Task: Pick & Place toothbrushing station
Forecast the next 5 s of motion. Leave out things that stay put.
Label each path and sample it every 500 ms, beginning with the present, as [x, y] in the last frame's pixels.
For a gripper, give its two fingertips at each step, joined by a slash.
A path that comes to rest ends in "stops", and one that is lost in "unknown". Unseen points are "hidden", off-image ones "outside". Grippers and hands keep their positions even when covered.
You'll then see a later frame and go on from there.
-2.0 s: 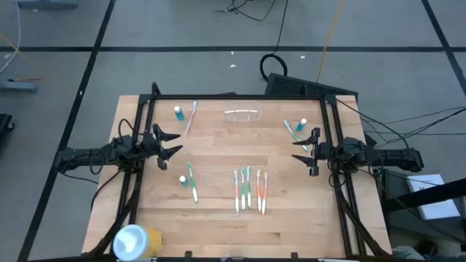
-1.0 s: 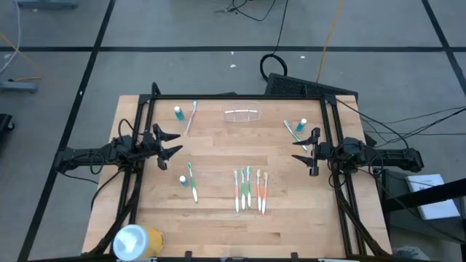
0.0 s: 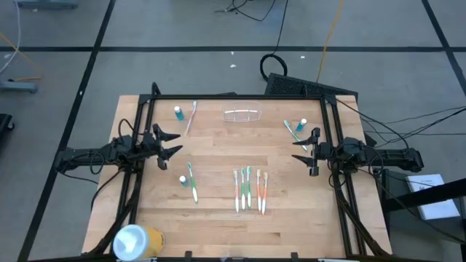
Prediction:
robot's right gripper: [291, 156]/[292, 145] [291, 156]/[292, 145] [291, 156]/[292, 145] [291, 156]/[292, 145] [291, 156]/[292, 145] [292, 155]/[292, 145] [293, 150]/[292, 145] [291, 142]/[291, 136] [288, 125]/[298, 113] [301, 122]/[313, 118] [298, 121]/[310, 118]

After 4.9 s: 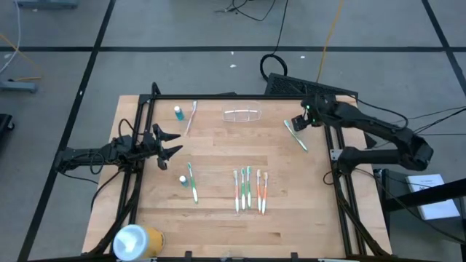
robot's right gripper: [298, 121]/[310, 117] [297, 123]/[308, 119] [297, 123]/[307, 120] [299, 122]/[306, 120] [301, 123]/[306, 121] [301, 123]/[305, 122] [301, 123]/[306, 122] [299, 122]/[306, 120] [300, 122]/[305, 121] [297, 119]/[301, 117] [280, 113]/[283, 111]

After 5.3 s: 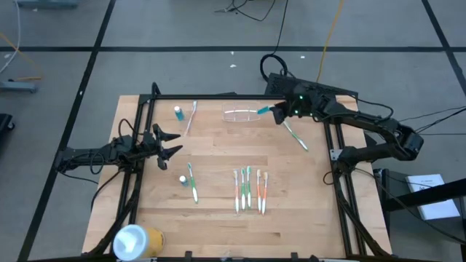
teal bottle with white cap: [266, 109] [256, 107] [247, 106] [242, 106] [245, 108] hidden [245, 114] stops
robot's right gripper: [269, 107]/[272, 105] [257, 97]/[259, 95] [243, 97]/[245, 94] [245, 102]/[248, 100] [247, 105]/[249, 102] [247, 109]/[249, 107] [246, 112]/[248, 109] [244, 113]/[247, 108] [247, 108]/[250, 103] [275, 117]/[278, 112] [285, 136]/[286, 130]

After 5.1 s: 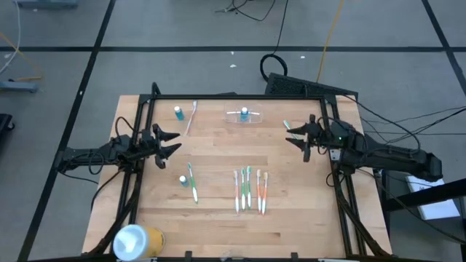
yellow canister with white lid: [138, 242] [138, 242] [138, 239] [137, 235] stops
robot's left gripper: [180, 135]/[182, 144] [176, 125]/[180, 131] [171, 109]/[180, 114] [169, 101]/[178, 106] [179, 107]/[187, 111] [187, 111]/[195, 114] [174, 105]/[183, 107] stops

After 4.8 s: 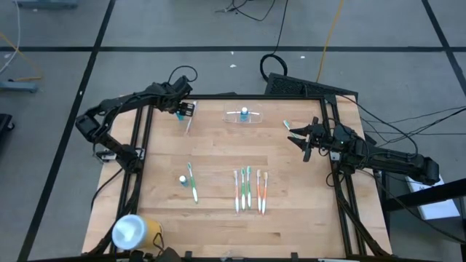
teal bottle with white cap: [178, 114] [179, 114] [182, 114] [203, 108] [229, 93] [234, 98] [238, 103] [240, 108] [240, 111] stops
robot's left gripper: [172, 108]/[182, 110] [175, 109]/[180, 110] [179, 108]/[183, 110] [197, 103]/[201, 105] [223, 88]/[226, 92] [232, 92]/[235, 96] [235, 96]/[238, 99] [237, 100]/[240, 103] [237, 103]/[240, 106] [237, 107]/[240, 110] [236, 106]/[241, 112]

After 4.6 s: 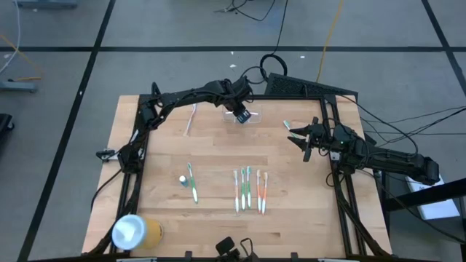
robot's left gripper: [237, 106]/[240, 110] [236, 105]/[241, 112] [236, 97]/[241, 105] [234, 84]/[238, 93] [230, 104]/[231, 116] [204, 128]/[203, 138] [186, 134]/[186, 144] stops

